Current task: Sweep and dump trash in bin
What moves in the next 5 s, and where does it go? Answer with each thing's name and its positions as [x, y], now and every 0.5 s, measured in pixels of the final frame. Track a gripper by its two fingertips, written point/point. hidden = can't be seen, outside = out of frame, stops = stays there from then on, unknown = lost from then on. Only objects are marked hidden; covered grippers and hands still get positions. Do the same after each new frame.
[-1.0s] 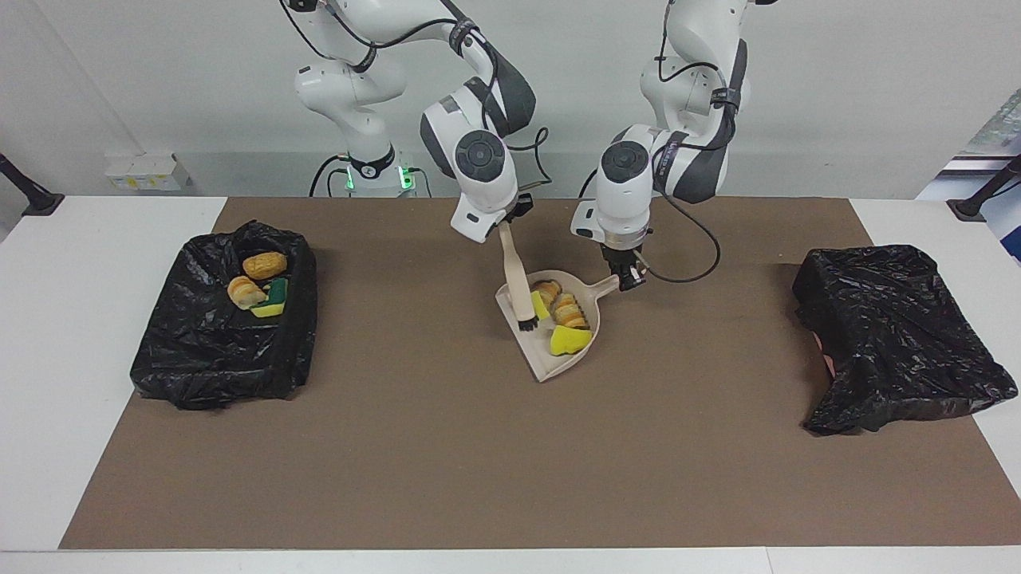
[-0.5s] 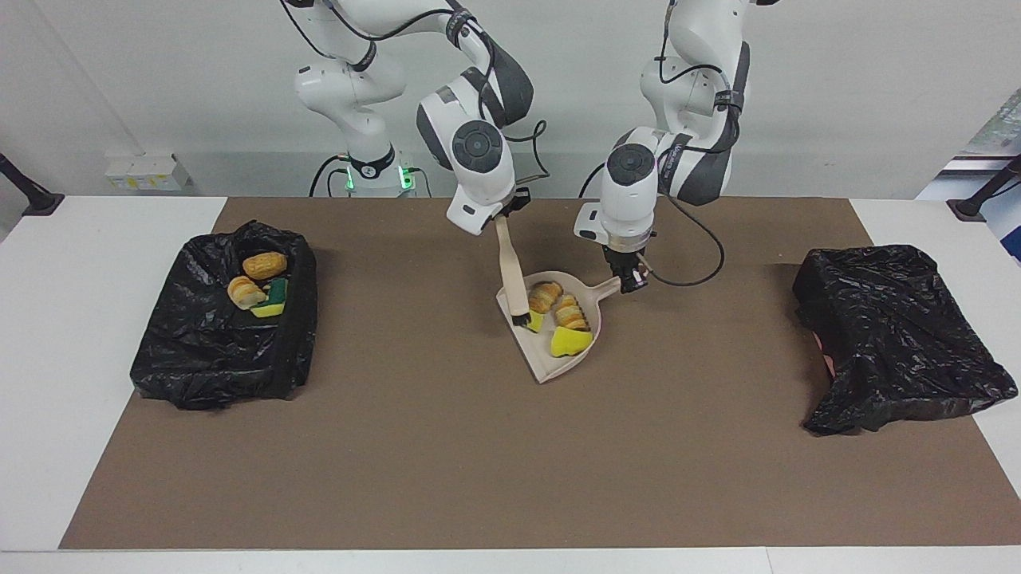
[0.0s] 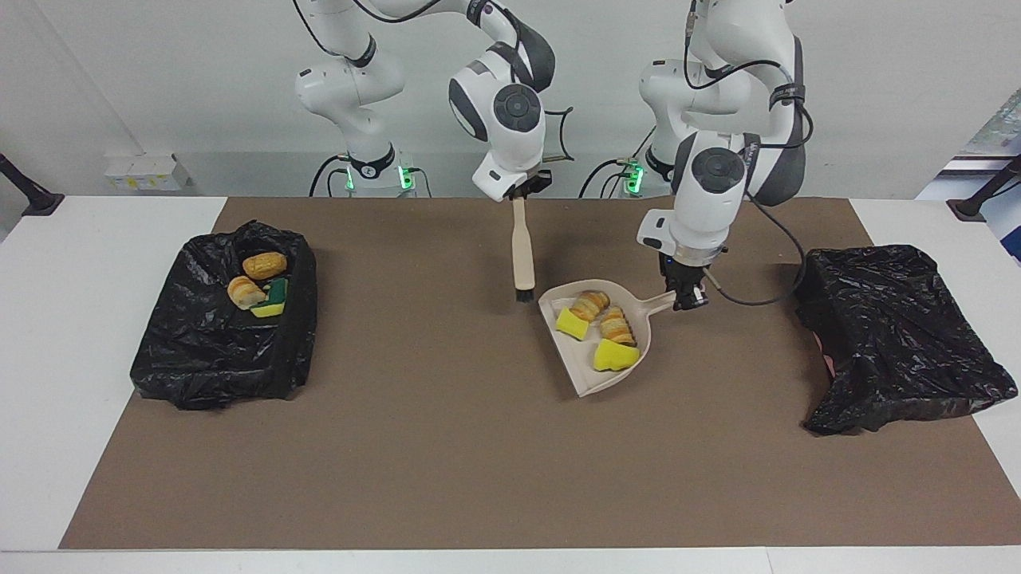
beige dustpan: [600, 333] [629, 332] [758, 293] [824, 281] [917, 271] [964, 283] [985, 285] [957, 286] [904, 297] [817, 318] [745, 333]
small croissant: [589, 305] [617, 300] [743, 263] [810, 254] [896, 246] [916, 262] [892, 273] hidden hidden [884, 279] [884, 279]
striped croissant: [616, 327] [646, 327] [771, 293] [837, 281] [925, 270] [939, 289] [913, 329] hidden hidden [921, 333] [921, 333]
small yellow sponge piece: [573, 324] [600, 320] [726, 279] [789, 269] [872, 264] [882, 291] [869, 296] hidden hidden hidden [879, 305]
large yellow sponge piece: [614, 356] [644, 354] [769, 320] [833, 308] [921, 296] [949, 319] [917, 356] stops
robot's left gripper: [677, 296]/[684, 308] [765, 282]/[773, 296] [851, 269]/[859, 283] [943, 256]/[950, 269] outside outside outside outside [994, 215]/[1013, 226] [856, 236]/[875, 242] [749, 249]/[767, 252]
robot's right gripper: [513, 196]/[525, 196] [524, 190]/[534, 189] [520, 196]/[532, 195] [510, 201]/[543, 201] [483, 220]/[524, 223] [410, 210]/[458, 213] [342, 194]/[395, 202] [317, 191]/[372, 202] [312, 188]/[367, 198] [291, 190]/[348, 197] [287, 189]/[342, 195]

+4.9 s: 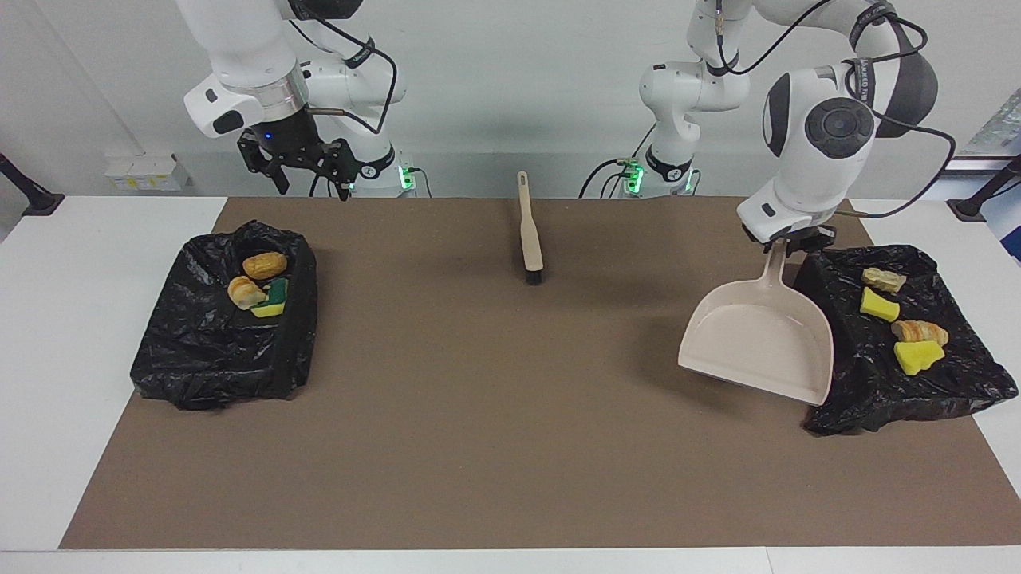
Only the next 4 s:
beige dustpan: [759, 333] [659, 333] [566, 362] [549, 378] stops
robot's left gripper: [764, 249]/[782, 252] [655, 252]/[672, 254] [561, 287]/[575, 288] [535, 308]/[552, 309] [553, 314]/[596, 315] [652, 328]/[698, 327] [756, 291]/[806, 287] [810, 236]/[863, 231] [805, 202]/[858, 198]

